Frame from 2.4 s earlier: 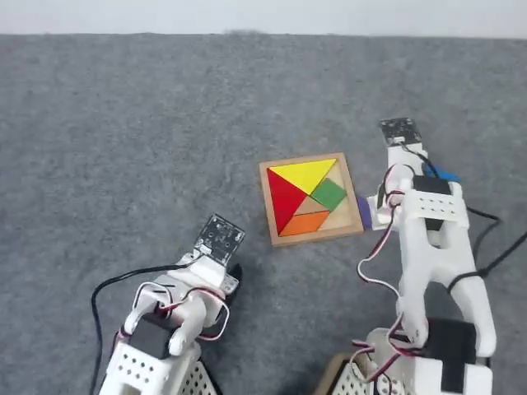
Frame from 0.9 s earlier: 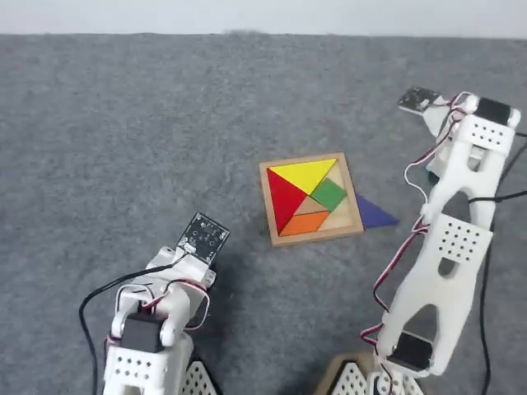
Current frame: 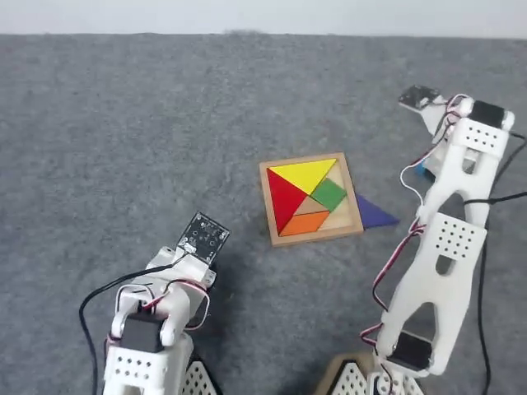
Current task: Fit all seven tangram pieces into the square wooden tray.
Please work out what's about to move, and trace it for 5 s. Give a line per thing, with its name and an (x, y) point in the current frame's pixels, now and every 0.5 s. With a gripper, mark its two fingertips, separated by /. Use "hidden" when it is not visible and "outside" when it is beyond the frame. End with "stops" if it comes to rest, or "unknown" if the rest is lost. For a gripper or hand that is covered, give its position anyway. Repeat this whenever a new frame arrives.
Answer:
small blue triangle: (429, 170) (423, 167) (417, 164) (413, 163) (412, 162) (411, 162) (410, 161) (410, 159) (409, 163) (402, 184) (398, 197)
right gripper: (428, 174)/(445, 162) (415, 167)/(436, 161) (403, 160)/(427, 161) (397, 156)/(422, 162) (397, 154)/(422, 164) (400, 154)/(424, 164) (406, 153)/(429, 162) (419, 136)/(441, 146) (411, 148)/(433, 156) (403, 167)/(424, 174) (401, 173)/(421, 175)

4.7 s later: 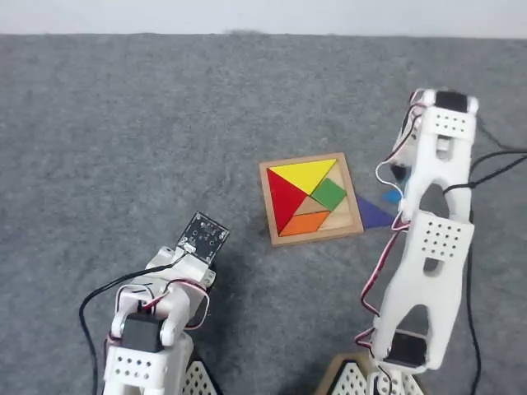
small blue triangle: (398, 197) (398, 197) (398, 197) (396, 197) (396, 197) (396, 197) (396, 197) (396, 197) (398, 192) (401, 183) hidden
right gripper: (400, 176)/(420, 184) (402, 170)/(422, 169) (398, 192)/(414, 178) (397, 209)/(411, 189) (398, 207)/(411, 189) (394, 184)/(408, 169) (389, 193)/(403, 179) (395, 200)/(405, 187) (396, 197)/(406, 184) (397, 188)/(407, 175) (357, 177)/(366, 164)

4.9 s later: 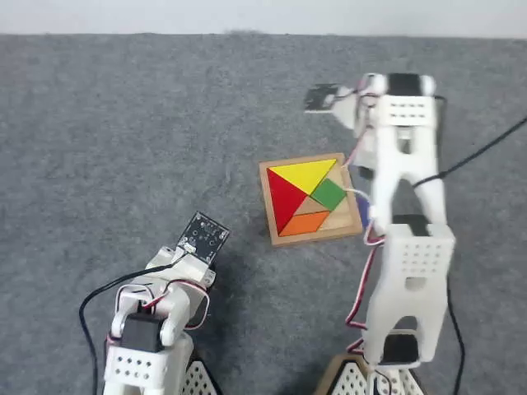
small blue triangle: hidden hidden (317, 183) (320, 172) (320, 172) (320, 172) (320, 173) (319, 172) (317, 171) (318, 171) (322, 172)
right gripper: (367, 175)/(376, 162) (318, 184)/(325, 170) (316, 191)/(324, 174) (331, 153)/(343, 139) (333, 145)/(348, 135) (331, 158)/(345, 149) (329, 170)/(342, 163) (330, 173)/(342, 167) (330, 163)/(340, 159) (301, 158)/(310, 154) (308, 158)/(317, 154)

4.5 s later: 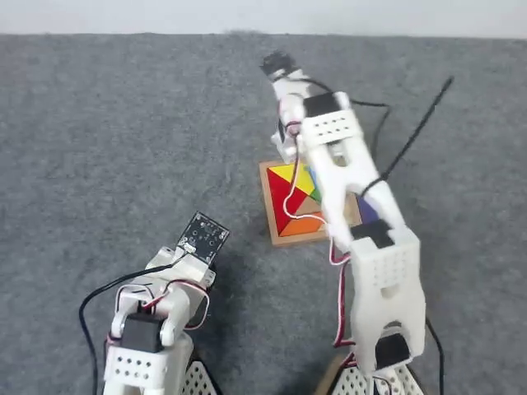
small blue triangle: (318, 171) (322, 172) (325, 172) (329, 175) (330, 175) (328, 165) (330, 167) (330, 169) hidden (336, 166) (336, 166)
right gripper: (301, 158)/(310, 154) (308, 158)/(317, 154) (316, 158)/(325, 155) (333, 166)/(341, 163) (339, 177)/(346, 174) (353, 158)/(360, 156) (323, 159)/(330, 157) (320, 166)/(327, 163) (325, 165)/(331, 162) (332, 150)/(339, 148) (332, 153)/(338, 150)

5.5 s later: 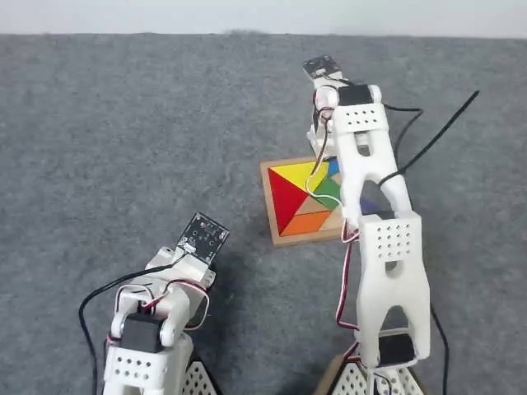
right gripper: (331, 157)/(338, 155) (321, 169)/(327, 166) (318, 170)/(325, 166) (344, 168)/(351, 167) (354, 164)/(361, 164) (345, 166)/(351, 165) (331, 170)/(338, 168) (331, 170)/(338, 168) (332, 170)/(338, 168) (341, 180)/(350, 176) (365, 204)/(379, 197)

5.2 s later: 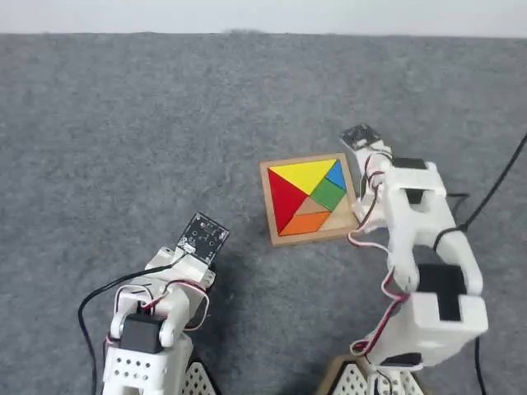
purple triangle: hidden hidden (401, 204) (401, 202) (401, 202) hidden hidden (395, 179) (396, 182) (395, 185) (399, 188)
right gripper: (374, 213)/(390, 205) (371, 204)/(390, 197) (397, 193)/(415, 189) (390, 201)/(408, 194) (391, 202)/(409, 194) (394, 198)/(412, 190) (394, 181)/(413, 176) (386, 163)/(408, 167) (381, 171)/(407, 180) (385, 173)/(410, 182) (390, 177)/(414, 187)

